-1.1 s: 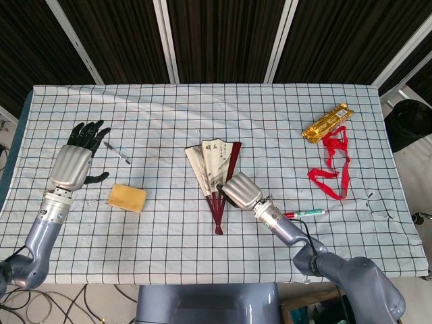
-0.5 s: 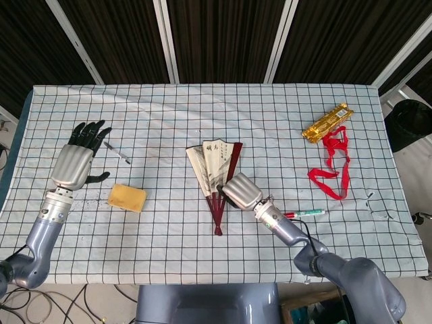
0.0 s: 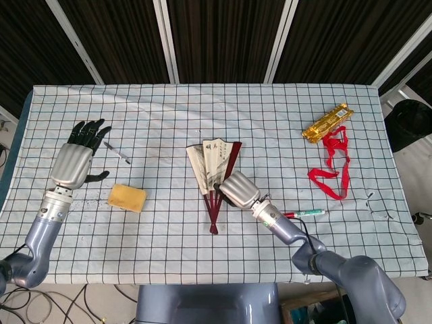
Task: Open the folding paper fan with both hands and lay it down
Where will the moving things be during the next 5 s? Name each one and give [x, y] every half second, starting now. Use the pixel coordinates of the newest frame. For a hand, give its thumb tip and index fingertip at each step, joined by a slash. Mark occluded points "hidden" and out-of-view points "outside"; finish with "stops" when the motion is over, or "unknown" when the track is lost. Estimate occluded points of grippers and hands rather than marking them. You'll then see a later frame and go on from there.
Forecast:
folding paper fan: [213, 173] [211, 164] [215, 153] [215, 135] [206, 136] [205, 136] [202, 138] [202, 137] [200, 135] [197, 134] [196, 134]
left robot hand: [109, 172]/[111, 127] [124, 169]/[129, 125] [139, 166]/[147, 130] [155, 169]/[161, 138] [172, 170]/[177, 140] [179, 168]/[180, 125] [195, 163]/[192, 123] [196, 155]/[192, 119] [185, 145]/[183, 118] [175, 141]/[173, 130] [169, 139]/[168, 134]
right robot hand: [215, 185]/[222, 184] [208, 165]/[216, 165] [205, 144]/[213, 146] [206, 124]/[214, 128] [200, 122]/[208, 123] [198, 123]/[205, 124] [195, 124]/[203, 126] [197, 124]/[205, 126] [198, 125]/[205, 128] stops

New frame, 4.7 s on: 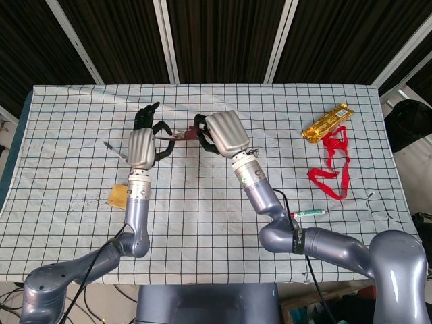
folding paper fan: [196, 134] [195, 134] [197, 133] [208, 130] [221, 126] [226, 134] [232, 144] [239, 159] [244, 173] [246, 180] [246, 180]
left robot hand: [172, 140]/[171, 134] [167, 138]/[166, 133] [159, 135]/[159, 131] [152, 135]/[152, 130] [151, 138]/[152, 132] [155, 146]/[155, 139] [155, 158]/[155, 150] [149, 165]/[149, 158] [139, 173]/[139, 159] [119, 184]/[117, 154] [99, 188]/[95, 149]
right robot hand: [197, 126]/[205, 130] [201, 127]/[208, 130] [211, 127]/[218, 131] [235, 129]/[243, 132] [259, 132]/[266, 135] [266, 146]/[273, 148] [271, 160]/[278, 162] [276, 171]/[283, 175] [282, 197]/[280, 183] [295, 224]/[284, 187] [308, 231]/[298, 188]

